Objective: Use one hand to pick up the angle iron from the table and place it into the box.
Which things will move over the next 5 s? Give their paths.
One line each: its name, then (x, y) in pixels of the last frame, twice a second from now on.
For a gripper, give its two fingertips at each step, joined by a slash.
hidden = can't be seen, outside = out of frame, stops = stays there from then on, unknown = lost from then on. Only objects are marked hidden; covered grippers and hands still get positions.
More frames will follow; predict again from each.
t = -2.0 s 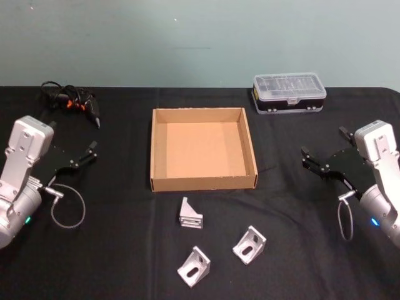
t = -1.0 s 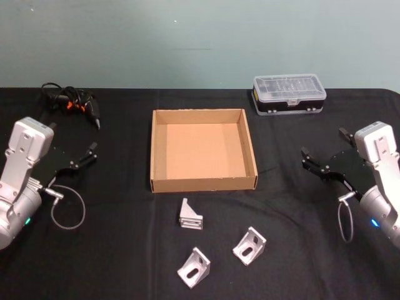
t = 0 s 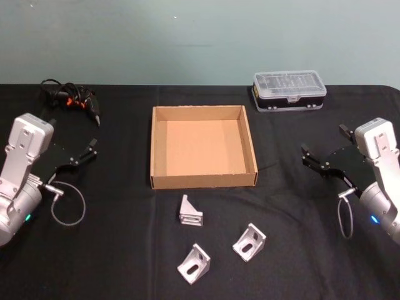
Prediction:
silver angle bracket: (249, 245) (249, 245) (249, 245) (249, 245) (249, 245) (249, 245) (249, 245) (250, 245) (250, 245) (252, 228) (257, 185)
robot's right gripper: (306, 149)/(341, 130) (299, 150)/(334, 130) (283, 157)/(315, 135) (251, 185)/(278, 162) (237, 221)/(260, 195) (237, 242)/(259, 215) (241, 251)/(263, 224) (243, 244)/(257, 226) (250, 237)/(254, 232) (254, 227)/(257, 224) (280, 161)/(283, 158)

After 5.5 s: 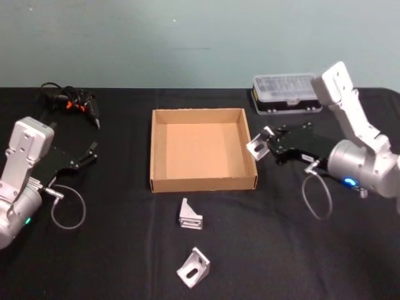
silver angle bracket: (261, 143) (241, 141) (230, 146) (229, 156) stops
robot's right gripper: (266, 133)/(269, 130) (244, 131)/(247, 128) (233, 137)/(236, 135) (226, 144)/(237, 135) (226, 141)/(250, 121) (219, 175)/(244, 145) (190, 237)/(213, 202) (186, 265)/(209, 230) (183, 269)/(206, 236) (186, 266)/(200, 245) (193, 259)/(197, 253)

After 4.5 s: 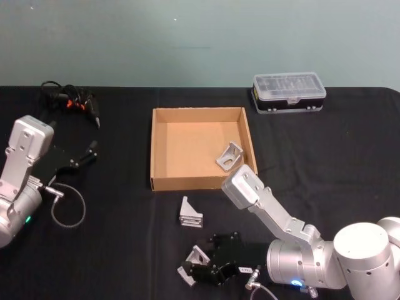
silver angle bracket: (194, 266) (196, 259) (199, 245) (226, 182) (231, 153) (214, 149) (203, 151) (198, 159) stops
robot's right gripper: (186, 266)/(200, 245) (193, 259)/(197, 253) (195, 246)/(198, 241) (225, 175)/(229, 170) (234, 142)/(238, 138) (214, 139)/(218, 136) (203, 142)/(207, 139) (199, 149)/(204, 143) (195, 147)/(213, 130) (203, 177)/(227, 147) (207, 233)/(222, 195)

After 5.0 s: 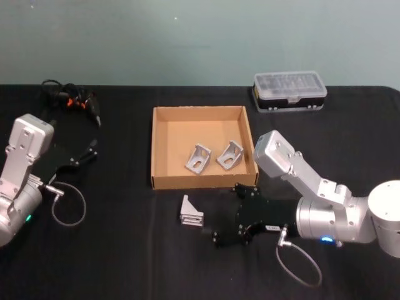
silver angle bracket: (190, 214) (190, 214) (190, 214) (190, 214) (190, 214) (192, 206) (197, 190) (219, 151) (239, 122) (226, 122) (213, 122)
robot's right gripper: (207, 233)/(222, 195) (210, 245)/(224, 208) (199, 236)/(214, 201) (190, 231)/(205, 198) (188, 226)/(200, 200) (192, 219)/(197, 208) (198, 202)/(199, 199) (224, 161)/(226, 158) (241, 129)/(244, 127) (224, 119)/(227, 117) (210, 124)/(212, 122)

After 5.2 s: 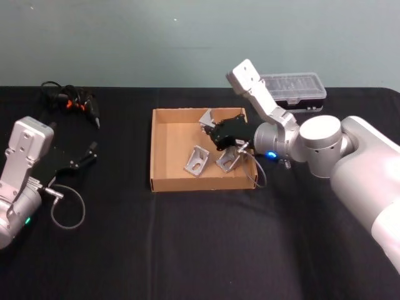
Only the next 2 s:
silver angle bracket: (208, 122) (204, 129) (200, 133) stops
robot's right gripper: (208, 128)/(210, 126) (206, 134)/(209, 131) (200, 125)/(215, 111) (220, 125)/(249, 103) (247, 130)/(278, 110)

